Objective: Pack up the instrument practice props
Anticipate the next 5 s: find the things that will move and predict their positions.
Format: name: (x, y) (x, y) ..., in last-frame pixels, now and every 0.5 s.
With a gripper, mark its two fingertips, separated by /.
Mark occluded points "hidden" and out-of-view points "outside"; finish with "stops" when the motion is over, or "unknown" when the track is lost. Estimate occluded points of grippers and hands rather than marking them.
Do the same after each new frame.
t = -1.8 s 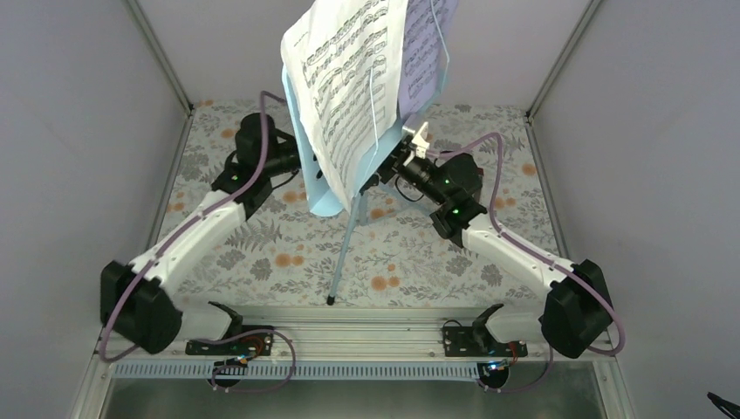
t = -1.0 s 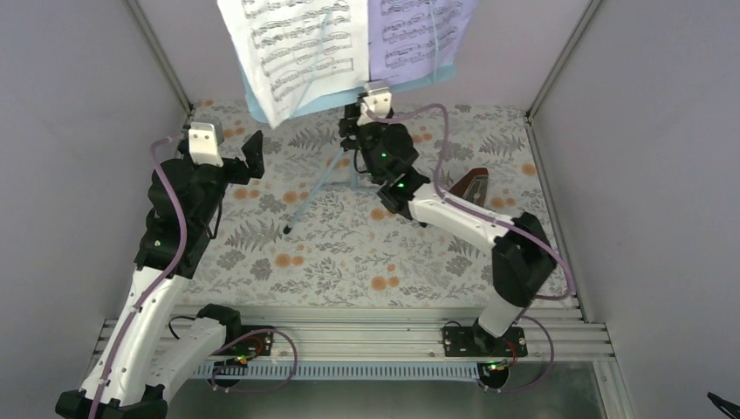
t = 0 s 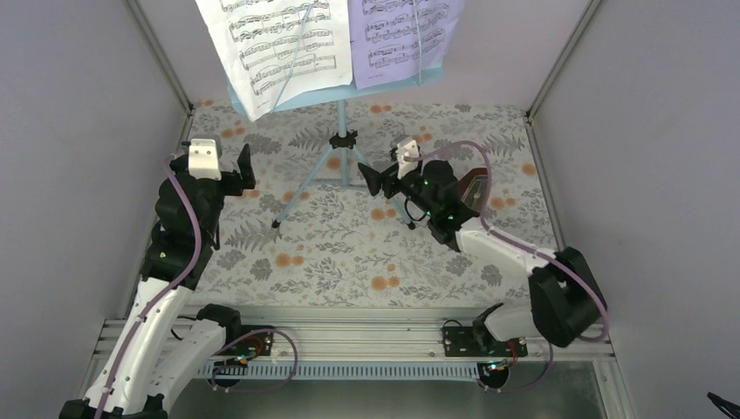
light blue music stand: (336, 83) (339, 83) (358, 82) (369, 81) stops
white sheet music: (281, 43) (284, 42) (300, 41) (310, 41) (310, 41) (310, 41) (310, 42) (298, 41) (210, 43) (200, 112) (220, 203)
purple sheet music: (402, 34) (408, 34) (429, 38) (442, 39) stops
robot's left gripper: (199, 144)/(247, 145) (200, 145)/(248, 147) (200, 145)/(248, 147) (221, 128)/(263, 137) (251, 93)/(268, 111) (259, 82)/(268, 90) (278, 75)/(283, 81) (285, 76)/(285, 76) (235, 85)/(235, 85) (214, 161)/(214, 161) (240, 233)/(241, 232)
robot's right gripper: (359, 165)/(389, 145) (348, 163)/(357, 156) (374, 165)/(377, 164) (375, 168)/(406, 152) (374, 185)/(399, 164) (351, 166)/(365, 145) (336, 81)/(349, 69) (305, 41)/(310, 38) (301, 51)/(301, 50) (298, 63)/(314, 46) (310, 75)/(335, 42)

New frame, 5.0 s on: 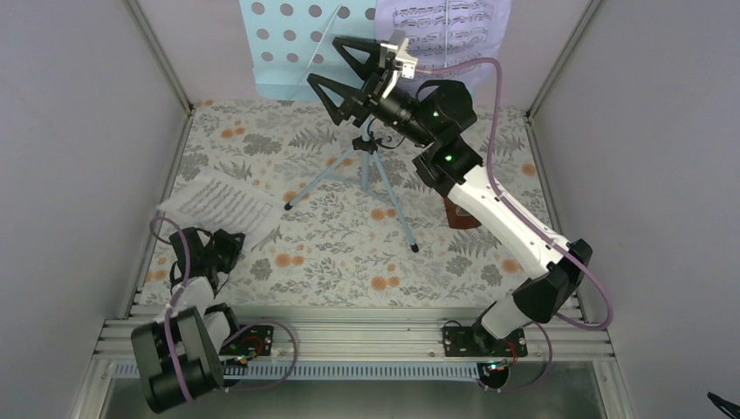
purple sheet music: (441, 41) (441, 41) (441, 41) (441, 41) (441, 41) (441, 41) (441, 41) (441, 41) (436, 42) (402, 46) (332, 94)
robot's left gripper: (242, 235)/(242, 235) (231, 236)/(242, 210) (175, 230)/(193, 198) (166, 113)/(197, 104) (333, 82)/(352, 102) (361, 86)/(389, 100) (375, 77)/(402, 88) (398, 75)/(410, 80) (404, 74)/(405, 75) (379, 84)/(380, 84) (312, 150)/(313, 150)
robot's right gripper: (311, 76)/(335, 42) (330, 93)/(355, 54) (394, 76)/(444, 60) (435, 52)/(484, 44) (440, 51)/(470, 44) (438, 52)/(465, 45) (430, 52)/(454, 44) (430, 48)/(449, 42) (434, 39)/(435, 39) (431, 46)/(432, 45) (429, 48)/(441, 41)

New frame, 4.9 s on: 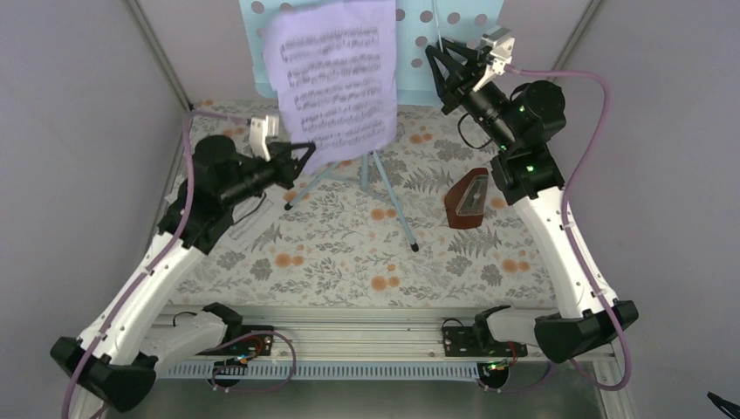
light blue music stand: (369, 81) (369, 81) (369, 81) (369, 81) (369, 81) (369, 81) (369, 81) (369, 81) (369, 81) (383, 82) (404, 85)
purple sheet music: (334, 83) (313, 168) (254, 185) (225, 201) stops
robot's left gripper: (314, 145)/(314, 146) (293, 209)/(293, 209) (254, 222)/(254, 222) (240, 231)/(240, 230) (238, 225)/(238, 224) (229, 227)/(243, 208) (186, 207)/(213, 187) (216, 144)/(250, 141) (228, 129)/(263, 132) stops
robot's right gripper: (430, 48)/(440, 42) (424, 71)/(464, 48) (449, 93)/(495, 70) (450, 103)/(496, 84) (448, 107)/(492, 88) (452, 115)/(496, 97) (429, 149)/(465, 134) (390, 184)/(414, 166) (373, 178)/(387, 167) (377, 170)/(379, 168) (389, 174)/(392, 174)

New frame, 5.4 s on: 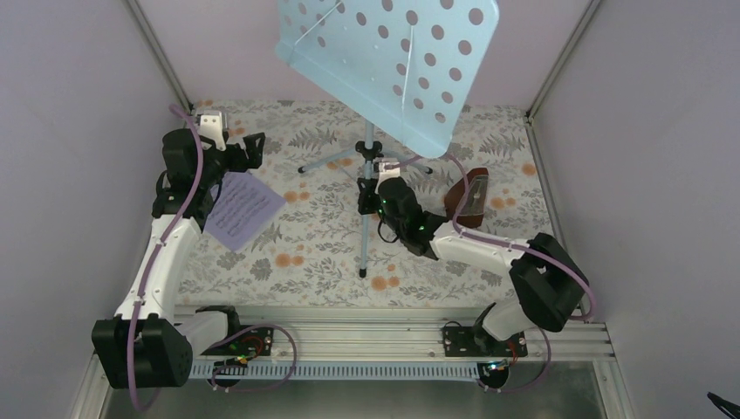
robot's right gripper: (359, 180)/(364, 180) (383, 179)/(412, 182) (388, 166)/(405, 177) (380, 149)/(384, 169) (378, 147)/(377, 161) (376, 153)/(376, 156) (378, 149)/(377, 157) (379, 150)/(378, 155) (379, 152)/(379, 155) (376, 157)/(378, 157) (378, 161)/(381, 158)

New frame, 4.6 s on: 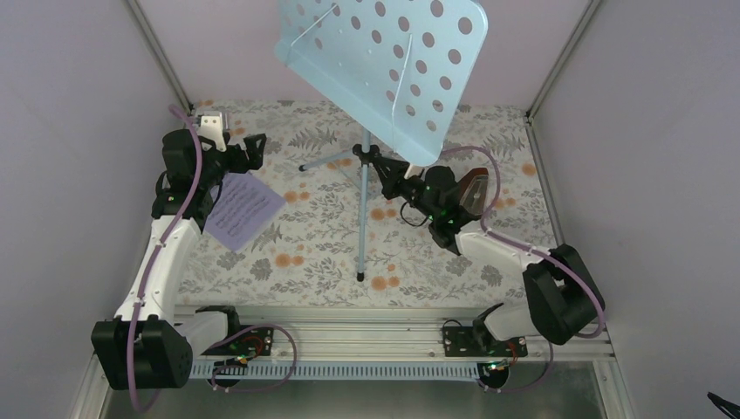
robot's left gripper: (229, 134)/(265, 136) (230, 134)/(265, 136) (231, 134)/(266, 137) (233, 136)/(267, 138) (232, 136)/(267, 138) (232, 136)/(267, 138) (232, 136)/(267, 138) (232, 136)/(267, 138) (232, 136)/(267, 138) (232, 136)/(267, 138) (249, 140)/(279, 144)
robot's right gripper: (376, 160)/(378, 159) (379, 160)/(382, 156) (391, 162)/(424, 142) (385, 163)/(406, 166) (377, 156)/(379, 178) (382, 148)/(381, 161) (381, 155)/(381, 156) (386, 149)/(385, 156) (385, 153)/(385, 155) (384, 158)/(390, 155) (404, 147)/(423, 132)

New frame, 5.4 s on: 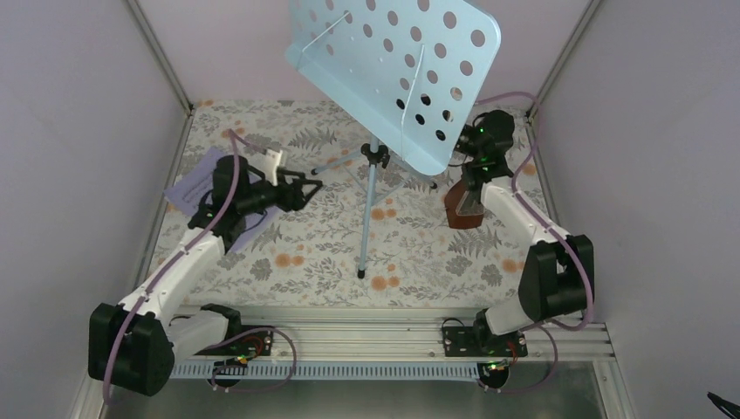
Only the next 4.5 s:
light blue music stand: (392, 100) (392, 100) (396, 101) (396, 113) (397, 121) (398, 126) (399, 128) (400, 129) (399, 125) (399, 123)
robot's left gripper: (303, 174)/(319, 182) (359, 198)/(368, 207) (376, 197)/(376, 197) (374, 178)/(374, 178) (360, 175)/(368, 188) (365, 180)/(381, 208) (377, 182)/(387, 199) (384, 191)/(386, 195) stops
robot's right gripper: (392, 122)/(399, 102) (374, 107)/(375, 91) (367, 107)/(367, 101) (370, 126)/(370, 119) (371, 137)/(371, 130) (370, 145)/(371, 137) (373, 147)/(375, 140) (376, 157)/(382, 144) (383, 146)/(390, 128) (384, 139)/(386, 134)

